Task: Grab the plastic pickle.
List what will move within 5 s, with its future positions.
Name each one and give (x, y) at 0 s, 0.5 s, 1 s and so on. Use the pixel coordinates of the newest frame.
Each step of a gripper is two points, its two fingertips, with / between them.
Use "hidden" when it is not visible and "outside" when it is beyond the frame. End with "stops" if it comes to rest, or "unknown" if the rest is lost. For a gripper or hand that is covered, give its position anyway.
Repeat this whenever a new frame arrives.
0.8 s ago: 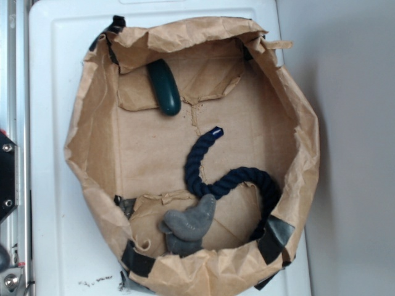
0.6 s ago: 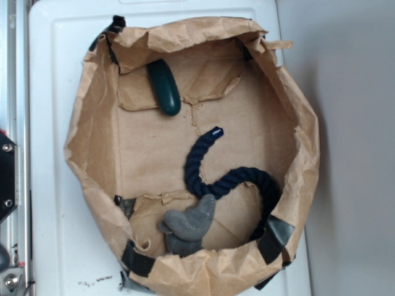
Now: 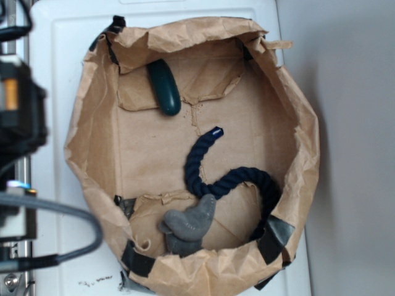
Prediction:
black robot gripper: (22, 188)/(25, 86) (47, 172)/(78, 77) (73, 170)/(104, 79) (100, 167)/(129, 80) (154, 166)/(186, 83) (204, 160)/(238, 83) (201, 129)/(238, 65) (170, 118)/(213, 61) (137, 123)/(184, 74) (133, 133)/(179, 88) (139, 126)/(187, 83)

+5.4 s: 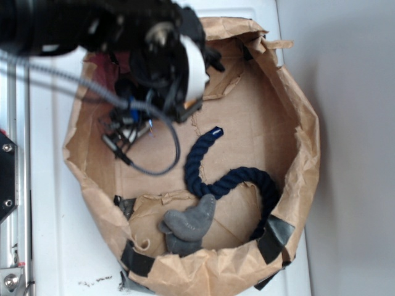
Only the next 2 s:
black robot gripper: (142, 120)/(191, 77) (135, 109)/(182, 71) (135, 117)/(175, 84) (147, 120)/(174, 97) (167, 119)/(184, 103)

